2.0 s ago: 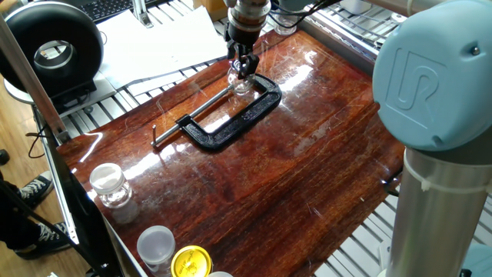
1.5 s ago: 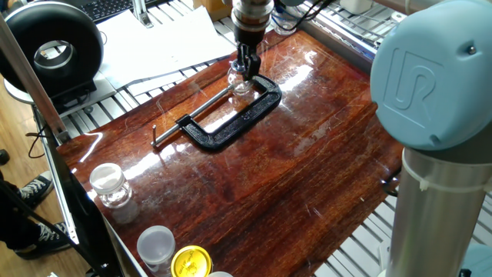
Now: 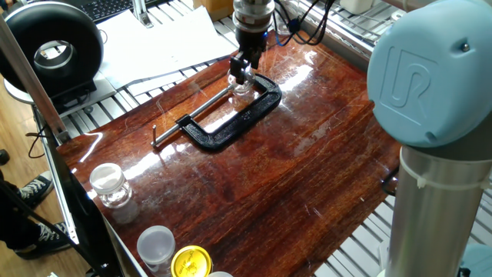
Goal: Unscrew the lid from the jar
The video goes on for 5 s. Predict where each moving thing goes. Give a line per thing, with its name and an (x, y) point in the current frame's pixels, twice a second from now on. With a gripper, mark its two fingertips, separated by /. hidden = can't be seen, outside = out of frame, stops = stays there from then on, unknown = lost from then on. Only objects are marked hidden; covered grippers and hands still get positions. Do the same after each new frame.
gripper: (239, 83)/(252, 69) (236, 80)/(251, 69) (236, 79)/(251, 68) (237, 77)/(252, 67) (237, 77)/(252, 67) (236, 76)/(252, 66) (235, 77)/(251, 67) (235, 76)/(251, 65) stops

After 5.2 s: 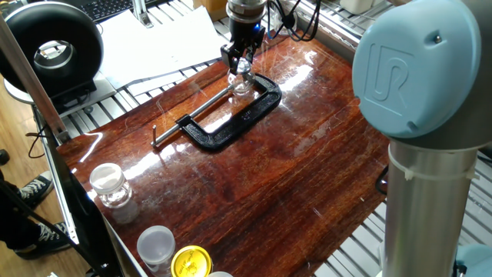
gripper: (235, 73)/(247, 65) (233, 73)/(244, 65) (234, 75)/(242, 65) (239, 77)/(242, 66) (243, 75)/(242, 64) (242, 72)/(239, 61) (243, 75)/(237, 58) (246, 78)/(243, 60) (243, 79)/(249, 63) (236, 76)/(248, 64) (233, 74)/(247, 64)

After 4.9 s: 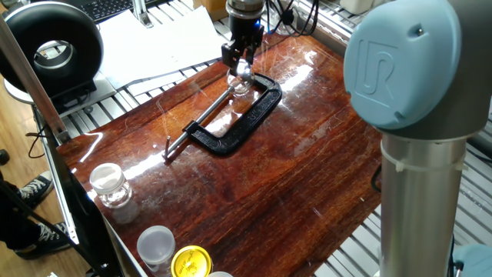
small silver lid: (242, 67) (242, 67) (242, 67) (241, 66) (241, 64) (241, 64) (243, 65) (245, 65) (247, 62) (250, 58) (257, 55)
gripper: (233, 74)/(247, 64) (233, 74)/(248, 65) (235, 72)/(248, 64) (236, 71)/(248, 64) (238, 70)/(247, 63) (236, 72)/(242, 63) (241, 75)/(242, 65) (246, 73)/(244, 63) (246, 70)/(241, 59) (251, 67)/(246, 57) (257, 62)/(256, 53)

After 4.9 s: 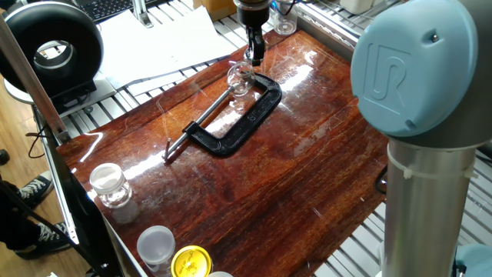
small silver lid: (254, 55) (265, 54) (267, 62) (265, 61) (261, 60) (269, 67) (266, 66) (252, 60) (254, 57) stops
gripper: (256, 64)/(253, 54) (264, 62)/(266, 53) (264, 69)/(268, 61) (263, 68)/(268, 60) (258, 67)/(263, 60) (264, 74)/(270, 68) (260, 72)/(266, 66) (247, 67)/(253, 61) (251, 62)/(257, 57) stops

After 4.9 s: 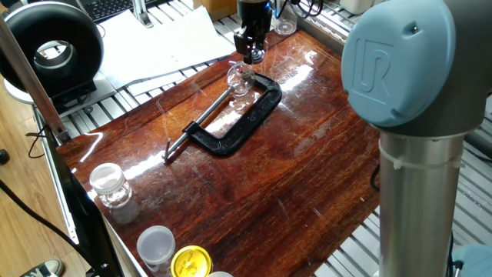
small silver lid: (255, 55) (254, 54) (252, 54) (256, 56) (270, 65) (281, 73) (288, 75) (295, 81) (298, 90) (297, 97) (296, 99)
gripper: (251, 61)/(257, 55) (249, 60)/(255, 54) (247, 60)/(253, 55) (251, 62)/(257, 56) (268, 72)/(274, 66) (278, 79)/(284, 73) (285, 80)/(291, 74) (293, 87)/(298, 80) (293, 96)/(299, 87) (289, 104)/(299, 90) (292, 103)/(301, 89)

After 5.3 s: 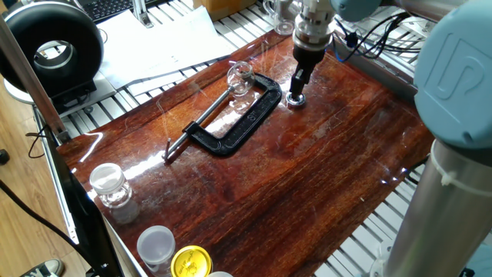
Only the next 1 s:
gripper: (294, 99)/(303, 85) (298, 85)/(306, 72) (290, 77)/(300, 65)

